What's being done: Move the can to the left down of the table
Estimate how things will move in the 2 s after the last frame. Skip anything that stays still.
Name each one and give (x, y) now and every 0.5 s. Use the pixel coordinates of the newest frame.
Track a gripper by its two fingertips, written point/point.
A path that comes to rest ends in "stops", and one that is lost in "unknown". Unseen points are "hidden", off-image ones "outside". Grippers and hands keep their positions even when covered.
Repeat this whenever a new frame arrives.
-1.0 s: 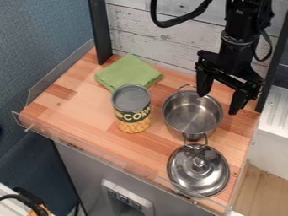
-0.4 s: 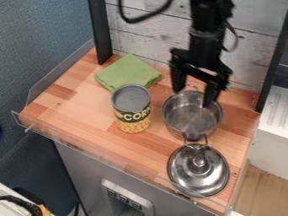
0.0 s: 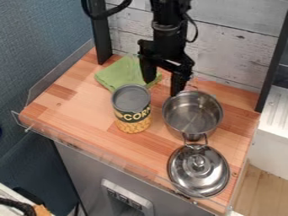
corn can: (131, 109) (128, 111) (116, 118) (101, 126) (101, 126)
steel pot: (192, 116) (190, 116) (179, 117) stops
black robot gripper: (149, 82)/(175, 96) (142, 88)/(166, 103) (117, 92)/(140, 107) (99, 98)/(121, 113) (95, 95)/(119, 110)

